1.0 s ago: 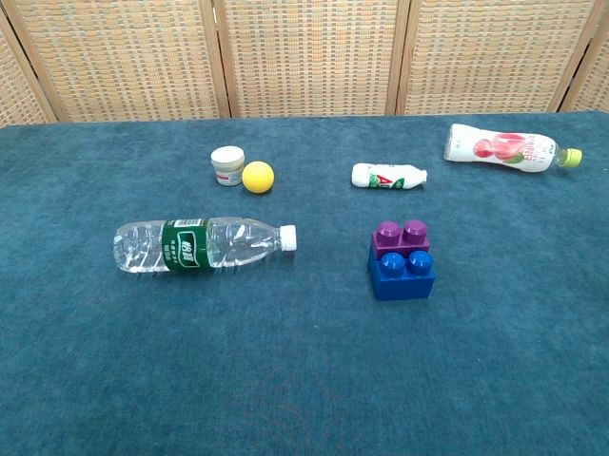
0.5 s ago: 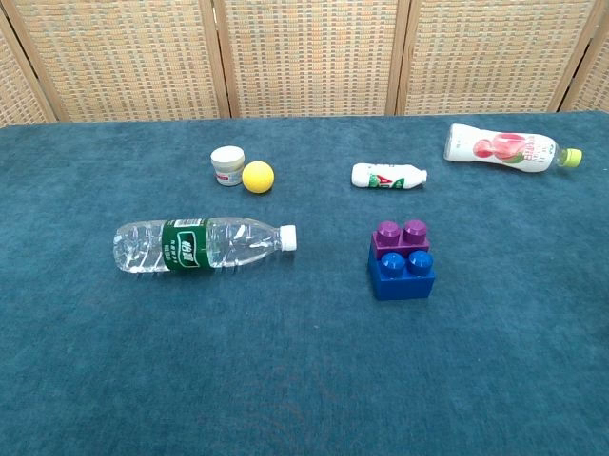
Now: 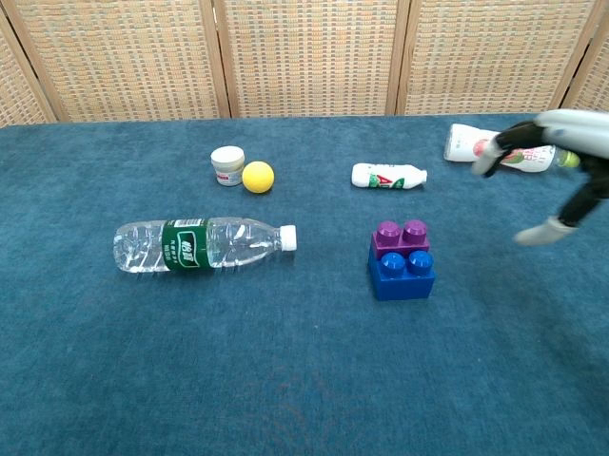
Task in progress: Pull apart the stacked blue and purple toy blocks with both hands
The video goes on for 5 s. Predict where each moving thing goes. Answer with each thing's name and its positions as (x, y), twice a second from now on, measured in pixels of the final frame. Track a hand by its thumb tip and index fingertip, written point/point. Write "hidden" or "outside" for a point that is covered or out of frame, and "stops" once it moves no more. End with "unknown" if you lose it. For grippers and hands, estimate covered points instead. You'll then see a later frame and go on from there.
blue toy block: (402, 269) (402, 269) (402, 269) (399, 270) (342, 215) (264, 149) (232, 138) (224, 142) (222, 142) (222, 143) (208, 140)
purple toy block: (401, 240) (401, 240) (401, 240) (400, 240) (354, 182) (289, 121) (264, 113) (258, 117) (256, 117) (255, 118) (266, 110)
left robot hand: outside outside outside outside outside (15, 164)/(64, 43) (101, 156)/(145, 52) (173, 161)/(209, 81) (201, 165)/(227, 100) (210, 164)/(220, 105) (196, 160)/(204, 105)
right robot hand: (517, 238)/(476, 172) (404, 237)/(392, 204) (403, 246)/(390, 218) (395, 242)/(390, 221) (351, 183)/(352, 159) (287, 121)/(296, 101) (261, 111)/(273, 93) (255, 115)/(267, 98) (253, 114)/(265, 98) (253, 115)/(265, 99) (265, 105)/(278, 90)

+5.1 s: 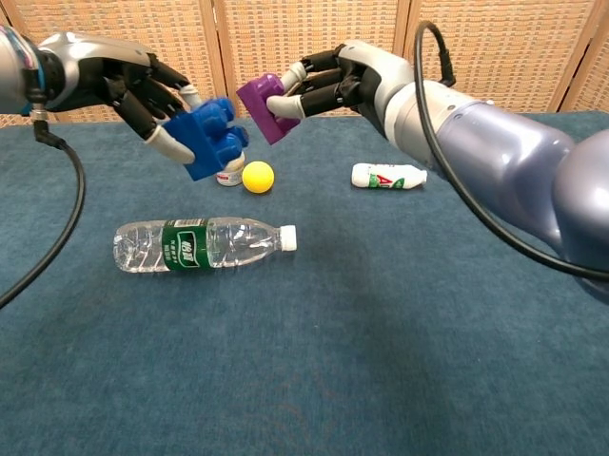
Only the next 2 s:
blue toy block: (205, 139) (105, 127) (65, 164) (61, 215) (51, 223)
purple toy block: (269, 108) (322, 128) (361, 199) (321, 248) (322, 249)
left robot hand: (192, 159)/(200, 105) (90, 148)/(101, 93) (47, 167)/(61, 102) (30, 142)/(50, 37) outside
right robot hand: (268, 103)/(282, 88) (322, 123)/(331, 105) (379, 187)/(373, 148) (451, 191)/(419, 77) (598, 189)/(567, 48)

